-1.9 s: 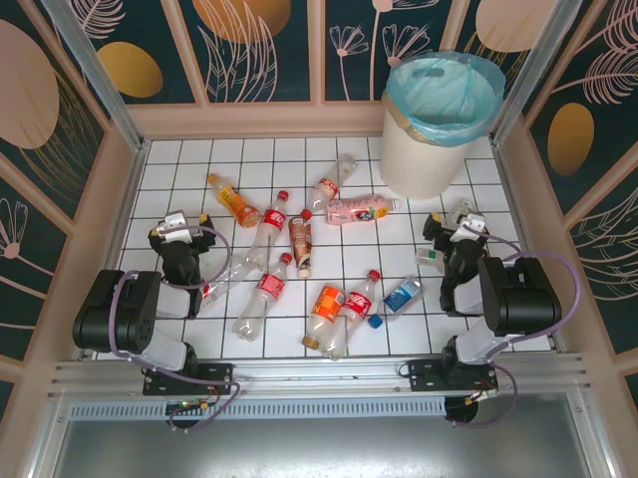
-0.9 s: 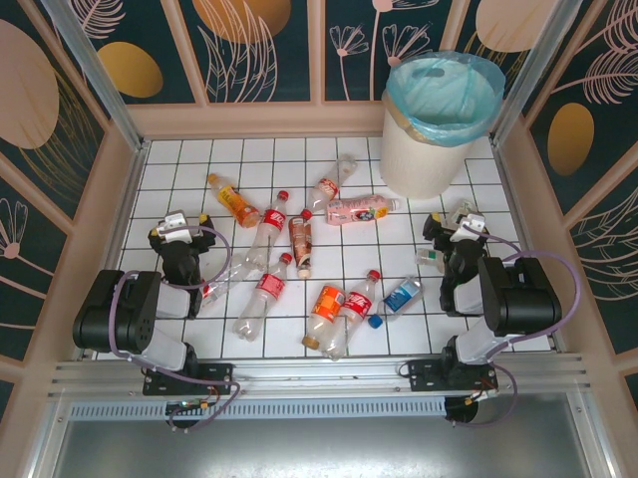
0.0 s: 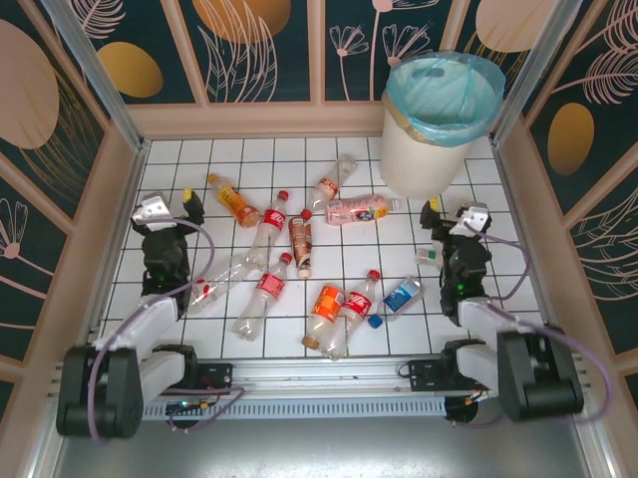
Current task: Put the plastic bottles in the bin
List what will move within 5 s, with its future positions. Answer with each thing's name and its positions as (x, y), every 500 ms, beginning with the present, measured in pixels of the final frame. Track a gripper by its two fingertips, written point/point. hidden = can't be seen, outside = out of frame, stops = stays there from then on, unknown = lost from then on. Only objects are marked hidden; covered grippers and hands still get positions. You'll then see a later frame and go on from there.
clear cola bottle with red label: (351, 315) (351, 315) (351, 315) (351, 315) (351, 315) (351, 315) (352, 308) (356, 240) (391, 129) (423, 79) (426, 92)
clear bottle with orange label: (323, 315) (323, 315) (323, 315) (323, 315) (323, 315) (323, 315) (322, 314) (309, 311) (299, 308) stops
robot's left gripper: (148, 202)/(184, 191) (176, 179)/(202, 177) (271, 224)/(293, 228) (300, 254)/(320, 268) (321, 262)/(336, 283) (320, 262)/(335, 284) (315, 256)/(332, 277) (301, 221)/(324, 239) (285, 158)/(316, 168) (366, 134)/(398, 145) (388, 150)/(419, 163)
robot's right gripper: (437, 198)/(473, 204) (408, 201)/(431, 204) (388, 226)/(404, 231) (375, 250)/(390, 256) (368, 262)/(384, 269) (361, 272)/(376, 278) (363, 272)/(370, 275) (371, 195)/(379, 197) (425, 83)/(436, 85) (500, 7)/(513, 12) (446, 54)/(457, 55)

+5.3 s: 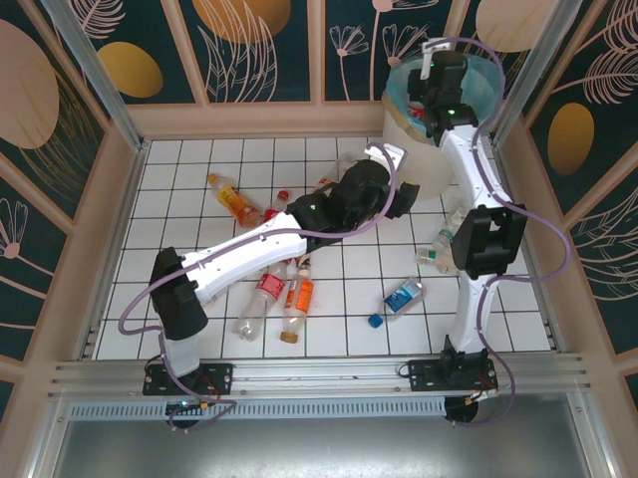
clear cola bottle with red label: (268, 232) (268, 232) (268, 232) hidden (268, 232) (268, 232) (268, 232) (268, 232) (270, 202) (273, 165) (365, 70)
robot's left gripper: (380, 169)/(410, 183) (368, 168)/(400, 180) (338, 172)/(372, 183) (253, 223)/(286, 227) (228, 263)/(258, 260) (225, 263)/(254, 259) (230, 259)/(262, 258) (229, 259)/(262, 259) (226, 259)/(258, 257) (220, 220)/(255, 219) (306, 148)/(343, 157)
robot's right gripper: (420, 71)/(430, 71) (412, 82)/(430, 77) (413, 58)/(435, 56) (321, 158)/(337, 154) (272, 178)/(287, 179) (278, 191)/(294, 193) (275, 192)/(291, 195) (275, 192)/(288, 197) (278, 190)/(284, 193) (280, 105)/(288, 107) outside

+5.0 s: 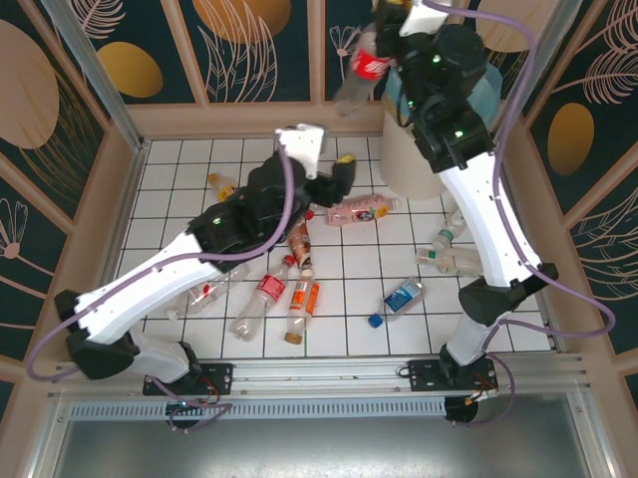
clear cola bottle with red label: (365, 70) (400, 92) (436, 114) hidden hidden hidden hidden hidden hidden hidden hidden
robot's left gripper: (308, 147)/(346, 157) (363, 175)/(393, 188) (359, 188)/(389, 200) (358, 189)/(388, 201) (342, 187)/(373, 198) (267, 220)/(300, 226) (230, 272)/(261, 271) (228, 279)/(258, 278) (222, 278)/(252, 275) stops
robot's right gripper: outside (474, 25)/(486, 25) (447, 63)/(457, 62) (430, 75)/(454, 71) (403, 50)/(431, 45) (325, 177)/(342, 169) (294, 248)/(308, 248) (275, 263)/(293, 263) (270, 262)/(290, 262) (265, 261)/(285, 261) (265, 261)/(280, 261)

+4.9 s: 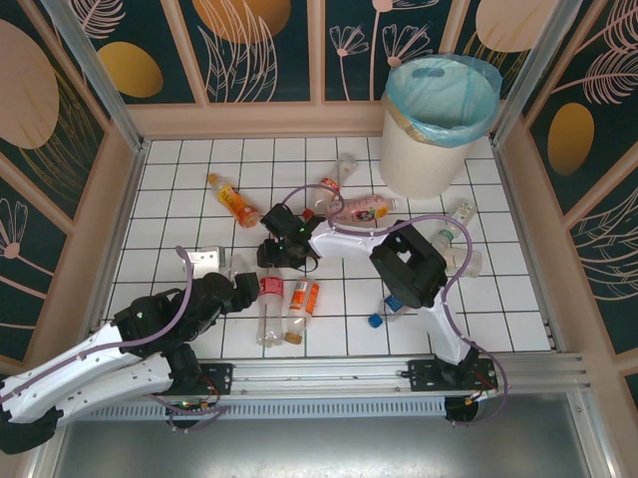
clear cola bottle with red label: (270, 302) (275, 299) (269, 275) (296, 211) (368, 124) (417, 82) (426, 81) (421, 95) (419, 108) (420, 115) (420, 114)
clear bottle with orange label: (302, 310) (313, 305) (341, 290) (359, 272) (372, 255) (382, 243) (385, 239) (386, 236) (387, 232) stops
robot's left gripper: (223, 278)/(252, 276) (222, 278)/(252, 275) (220, 273)/(248, 270) (230, 218)/(262, 218) (306, 156)/(342, 164) (387, 107)/(424, 118) (375, 97)/(409, 104) (381, 108)/(413, 116) (381, 111)/(414, 119) (381, 114)/(414, 122) (358, 160)/(387, 166)
robot's right gripper: (264, 261)/(281, 261) (268, 260)/(277, 260) (259, 229)/(268, 229) (295, 151)/(304, 151) (399, 50)/(411, 51) (457, 14)/(469, 17) (463, 6)/(475, 9) (433, 47)/(444, 48) (427, 48)/(447, 48) (437, 24)/(463, 25) (422, 66)/(444, 69)

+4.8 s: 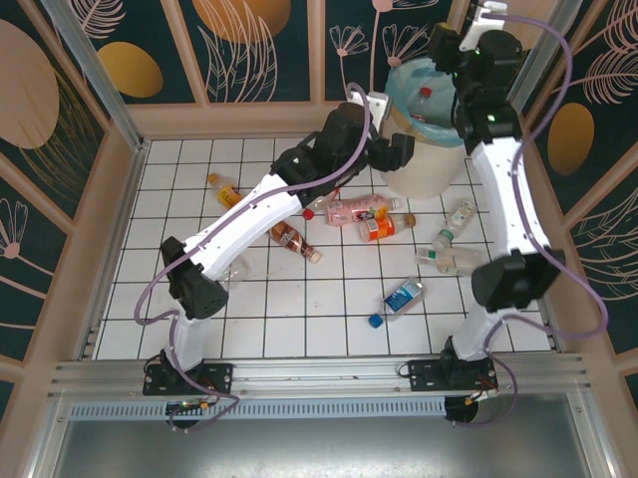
clear bottle with orange label: (386, 227) hidden hidden (386, 228) (385, 230) (384, 232) (382, 234) (380, 234) (378, 234) (379, 237) (383, 240)
robot's left gripper: (377, 132)/(407, 139) (307, 199)/(336, 205) (260, 240)/(290, 242) (261, 247)/(291, 248) (263, 247)/(293, 248) stops
robot's right gripper: (442, 27)/(467, 30) (342, 157)/(360, 156) (336, 198)/(354, 200) (392, 191)/(407, 199) (389, 195)/(406, 203) (382, 196)/(398, 205) (389, 192)/(406, 201) (391, 189)/(408, 199) (382, 194)/(399, 203) (373, 195)/(389, 206) (374, 195)/(386, 204)

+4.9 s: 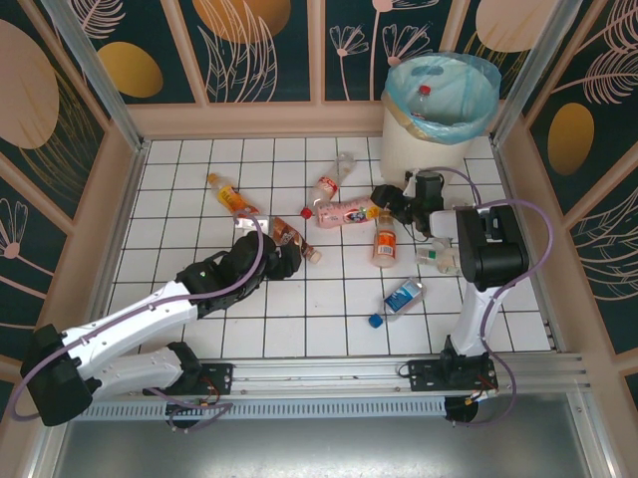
clear bottle with orange label: (384, 239) (381, 242) (379, 246) (375, 248) (373, 247) (374, 247) (375, 249) (375, 249) (374, 247) (374, 244) (374, 240)
pink bottle: (351, 211) (346, 213) (342, 214) (342, 214) (342, 214) (342, 214) (340, 213) (337, 214) (340, 202) (344, 178) (371, 107)
robot's left gripper: (265, 249)/(294, 249) (266, 250)/(295, 250) (266, 250)/(295, 250) (268, 249)/(296, 248) (274, 249)/(302, 250) (280, 247)/(308, 249) (281, 246)/(308, 248) (277, 246)/(305, 247) (273, 243)/(301, 244) (272, 216)/(301, 217) (295, 155)/(327, 159)
robot's right gripper: (373, 195)/(387, 205) (376, 200)/(382, 206) (372, 206)/(381, 216) (366, 209)/(378, 219) (373, 202)/(384, 214) (371, 196)/(378, 208) (370, 195)/(376, 207) (369, 197)/(373, 207) (374, 189)/(376, 194) (382, 162)/(386, 167) (414, 70)/(422, 72)

